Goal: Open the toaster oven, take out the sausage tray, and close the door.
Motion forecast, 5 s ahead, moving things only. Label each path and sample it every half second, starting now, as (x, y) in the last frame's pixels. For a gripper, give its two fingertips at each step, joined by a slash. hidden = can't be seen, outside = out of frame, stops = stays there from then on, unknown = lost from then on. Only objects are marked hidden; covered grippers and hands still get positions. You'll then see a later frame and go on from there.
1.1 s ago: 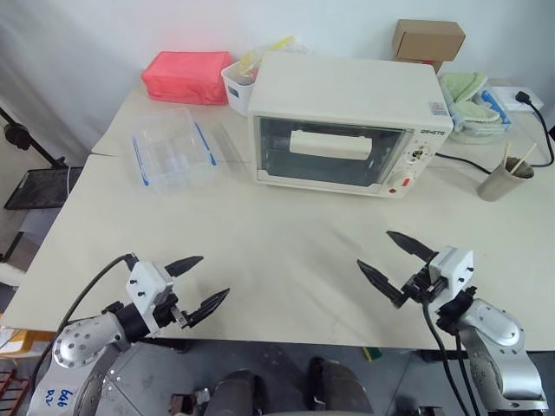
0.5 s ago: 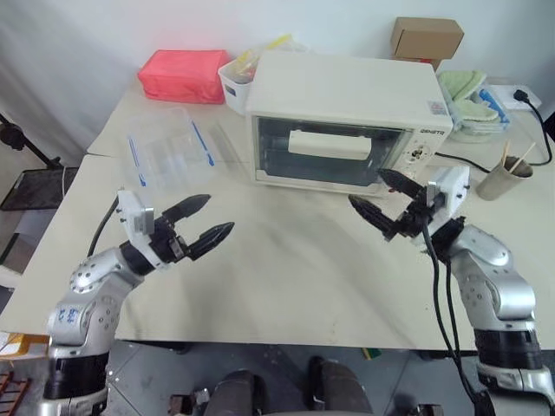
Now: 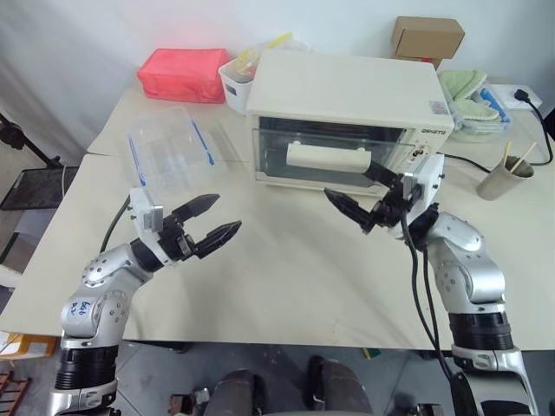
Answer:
glass toaster oven door with white handle: (326, 159) (324, 180) (322, 193) (319, 214) (312, 217) (311, 217) (309, 217) (308, 216) (306, 213) (311, 213) (312, 212)
metal tray with two sausages: hidden (324, 115) (324, 115) (324, 115) (323, 115) (319, 115) (316, 114) (314, 120) (313, 137) (318, 168) (320, 187)
left gripper: (219, 195)/(242, 222) (222, 150)/(235, 159) (267, 164)/(269, 168) (273, 197)/(276, 201) (267, 206)/(275, 216) (262, 186)/(278, 203) (256, 166)/(281, 190) (261, 139)/(287, 162) (257, 128)/(282, 149) (250, 139)/(273, 159) (244, 174)/(258, 185)
right gripper: (357, 162)/(323, 189) (351, 198)/(325, 236) (374, 219)/(347, 255) (412, 227)/(377, 259) (399, 183)/(367, 212) (364, 159)/(347, 177) (330, 135)/(327, 143) (321, 136)/(321, 141) (319, 155)/(319, 160) (324, 188)/(325, 193) (328, 207)/(329, 213)

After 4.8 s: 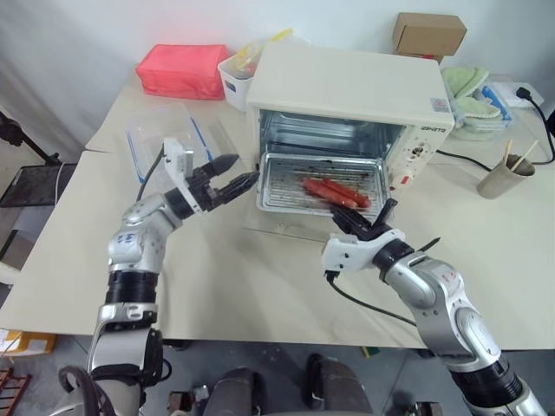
glass toaster oven door with white handle: (312, 212) (311, 211) (311, 211) (311, 211) (311, 214) (310, 214) (315, 197) (325, 182) (336, 168) (347, 154) (336, 152)
metal tray with two sausages: (323, 185) (317, 188) (298, 198) (298, 197) (250, 212) (182, 223) (158, 223) (199, 234) (253, 249) (307, 263) (303, 265)
left gripper: (239, 156)/(260, 172) (251, 200)/(255, 203) (261, 194)/(258, 199) (266, 201)/(263, 206) (221, 220)/(219, 225) (168, 239)/(168, 246) (150, 241)/(152, 248) (185, 245)/(185, 251) (232, 251)/(230, 255) (278, 257)/(274, 260) (245, 256)/(249, 268)
right gripper: (330, 206)/(331, 212) (323, 208)/(325, 214) (309, 217)/(312, 224) (308, 215)/(308, 233) (356, 227)/(356, 233) (374, 239)/(375, 242) (365, 212)/(366, 215) (380, 226)/(374, 242) (401, 254)/(387, 286) (422, 281)/(401, 330) (419, 274)/(397, 321)

